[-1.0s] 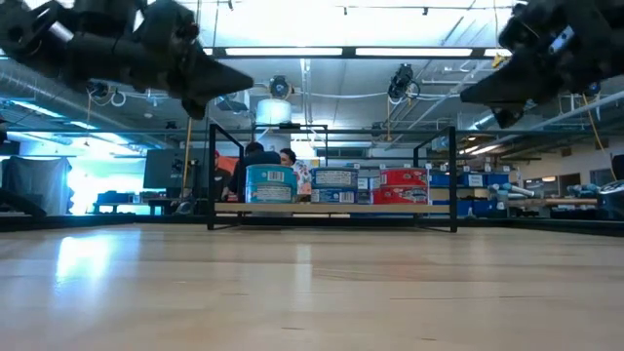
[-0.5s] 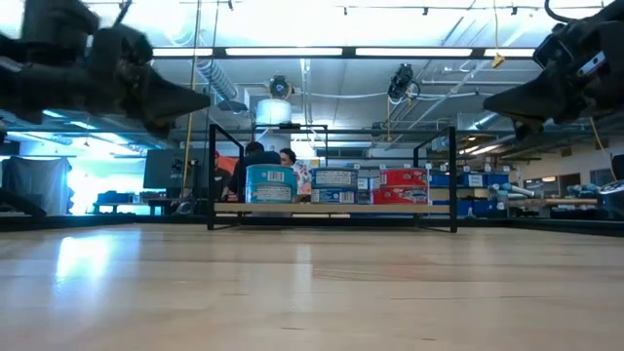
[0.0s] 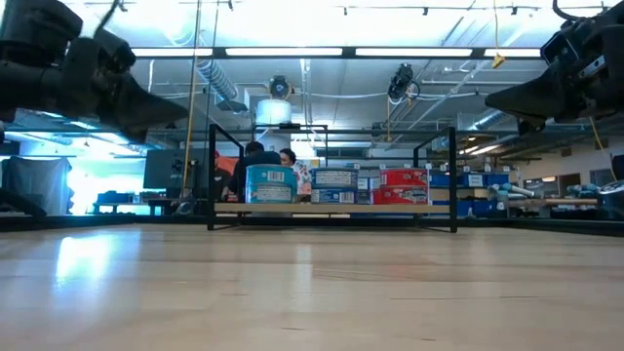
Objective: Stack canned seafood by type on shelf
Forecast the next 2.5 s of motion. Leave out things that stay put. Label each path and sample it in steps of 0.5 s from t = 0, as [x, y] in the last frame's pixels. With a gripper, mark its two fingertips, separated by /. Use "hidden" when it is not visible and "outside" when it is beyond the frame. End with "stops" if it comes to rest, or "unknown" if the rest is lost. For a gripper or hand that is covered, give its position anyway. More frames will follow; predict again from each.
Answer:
robot's left gripper: [188, 116]/[188, 116] [172, 100]/[172, 100] [175, 123]/[175, 123] [178, 116]/[178, 116] stops
robot's right gripper: [486, 104]/[486, 104] [486, 97]/[486, 97] [477, 112]/[477, 112] stops

